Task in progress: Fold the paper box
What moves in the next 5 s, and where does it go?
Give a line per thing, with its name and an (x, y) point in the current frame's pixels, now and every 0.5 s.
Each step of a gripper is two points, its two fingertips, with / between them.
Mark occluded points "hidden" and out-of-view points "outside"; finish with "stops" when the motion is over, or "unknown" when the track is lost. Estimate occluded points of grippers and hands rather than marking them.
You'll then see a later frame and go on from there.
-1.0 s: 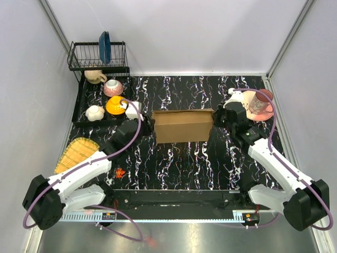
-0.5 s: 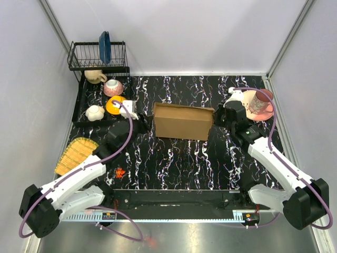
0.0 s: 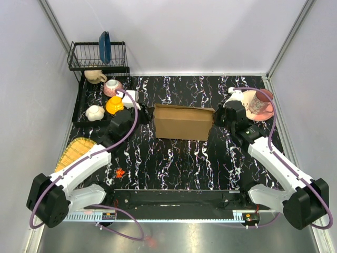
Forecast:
robot's left gripper: (147, 107)/(153, 107) (152, 107)/(155, 107) (155, 107)/(155, 107) (154, 112)/(154, 112) (155, 116)/(155, 116) (154, 116)/(154, 116) (155, 116)/(155, 116) (143, 120)/(151, 120) (139, 102)/(141, 102) (158, 114)/(158, 114) (160, 127)/(160, 127)
robot's right gripper: (214, 115)/(214, 115) (214, 114)/(214, 114) (214, 115)/(214, 115) (214, 116)/(214, 116) (213, 117)/(215, 117) (216, 115)/(223, 116) (208, 114)/(208, 114) (207, 115)/(207, 115) (207, 114)/(207, 114) (207, 115)/(207, 115) (208, 121)/(208, 121)

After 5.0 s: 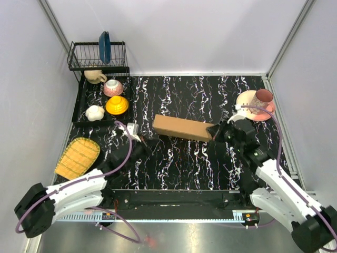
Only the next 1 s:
brown cardboard box: (183, 128) (188, 150) (188, 150)
robot's left gripper: (158, 138)/(158, 138) (145, 143)/(145, 143) (141, 146)/(155, 143)
robot's right gripper: (208, 129)/(208, 129) (212, 141)/(216, 142) (212, 144)/(221, 147)

